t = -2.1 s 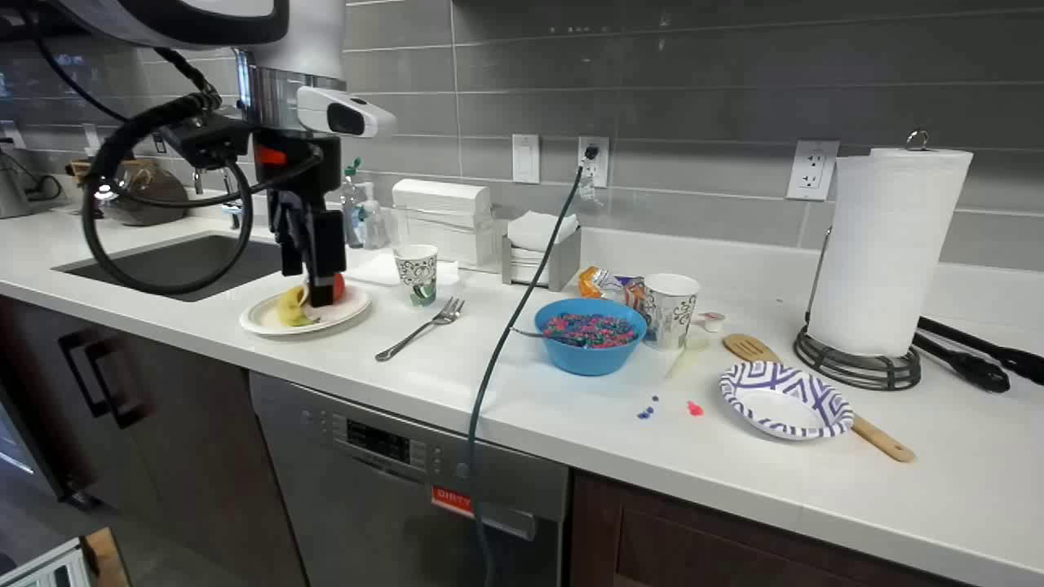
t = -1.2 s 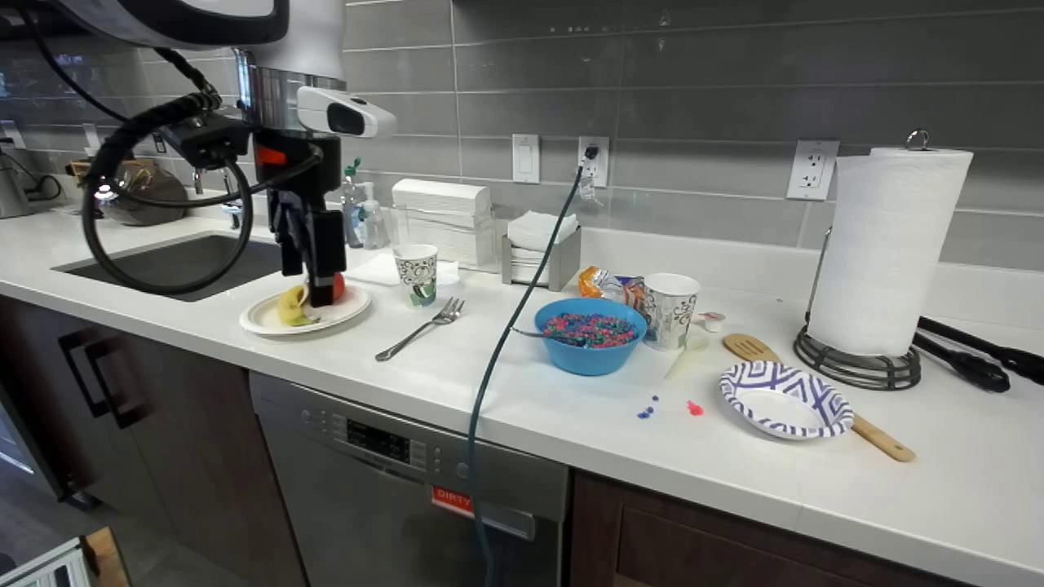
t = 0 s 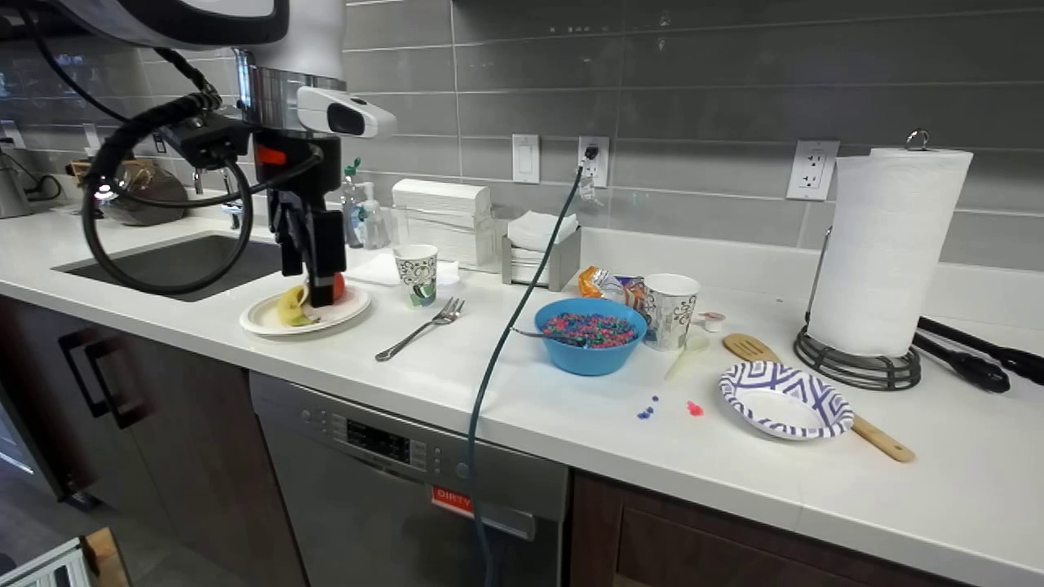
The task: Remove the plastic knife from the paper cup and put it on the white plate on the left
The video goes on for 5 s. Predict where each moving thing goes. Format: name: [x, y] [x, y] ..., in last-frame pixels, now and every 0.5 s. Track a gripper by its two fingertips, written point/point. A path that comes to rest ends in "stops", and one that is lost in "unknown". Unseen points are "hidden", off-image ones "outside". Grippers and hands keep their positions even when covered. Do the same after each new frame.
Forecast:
gripper: [323, 306]/[294, 278] [313, 298]/[284, 270] [323, 244]/[290, 223] [369, 216]/[333, 202] [403, 233]/[368, 226] [408, 250]/[374, 243] [408, 248]/[374, 242] [409, 243]/[374, 240] [410, 249]/[387, 247] [411, 254]/[391, 252] [403, 251]/[398, 250]

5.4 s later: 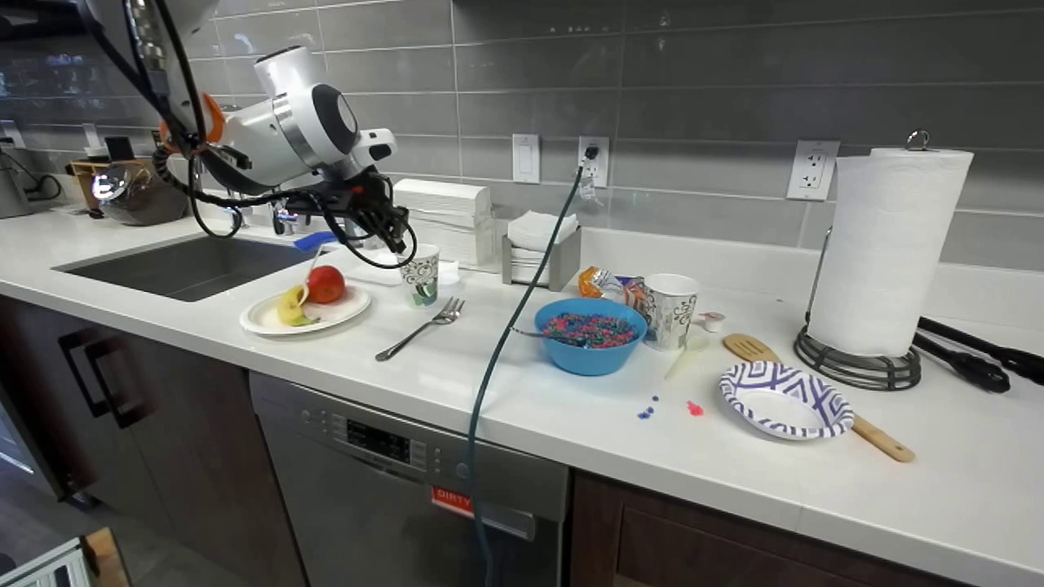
white plastic knife: [413, 264] [413, 255] [412, 242] [406, 237] [387, 228] [368, 218] [348, 219] [337, 228] [321, 239] [297, 252] [264, 266]
gripper: [402, 250]/[398, 249] [401, 238]/[396, 237] [400, 221]/[395, 220] [394, 217]/[390, 216] [387, 205]/[383, 203] [376, 188]/[373, 186] [334, 188]/[332, 184] [334, 211]/[333, 206] [318, 220]/[317, 215] [301, 236]/[300, 230] [276, 259]/[274, 253]

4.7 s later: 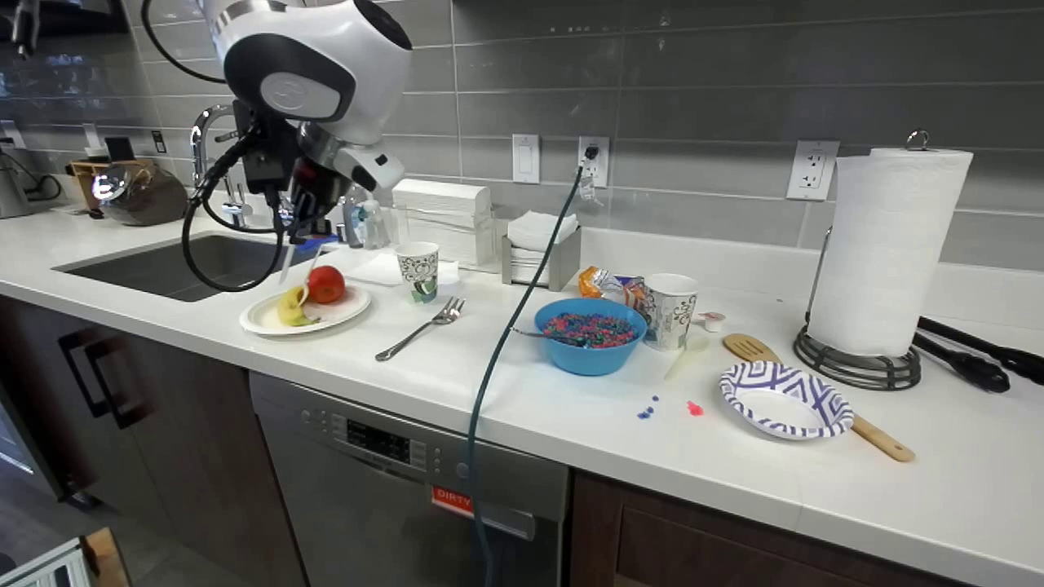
white plastic knife: [289, 256] [252, 271] [272, 282] [285, 289] [296, 295] [306, 299] [316, 301] [326, 303] [329, 305] stops
gripper: [296, 244]/[295, 239] [266, 262]/[263, 256] [274, 268]/[271, 262] [299, 267]/[296, 262] [300, 273]/[297, 268] [308, 282]/[305, 277] [313, 283]/[311, 278] [328, 285]/[325, 280] [319, 295]/[316, 290] stops

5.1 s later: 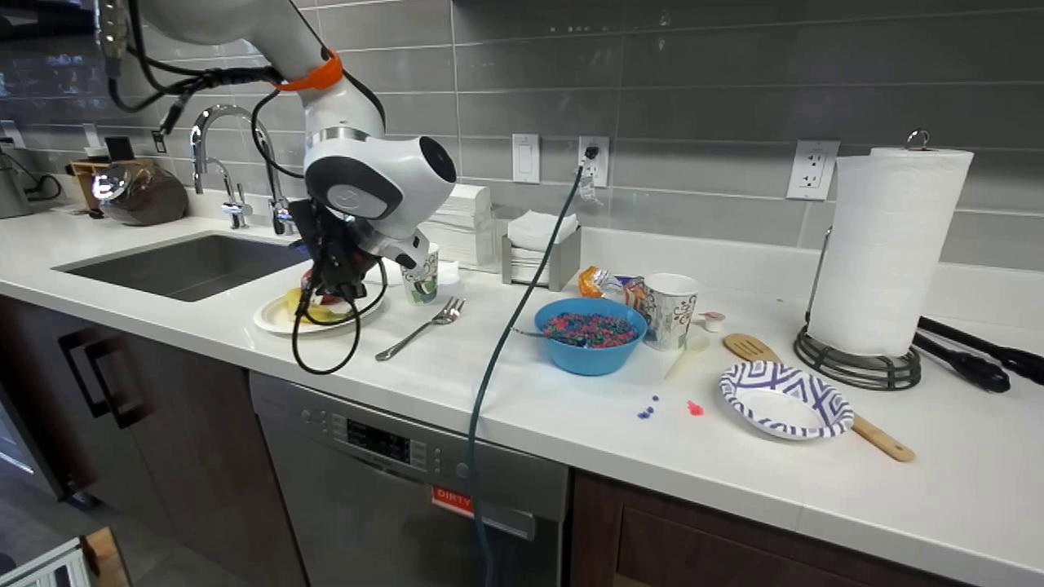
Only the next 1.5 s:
gripper: [319, 295]/[317, 290] [330, 308]/[320, 285] [339, 301]/[319, 258] [342, 262]/[309, 226]

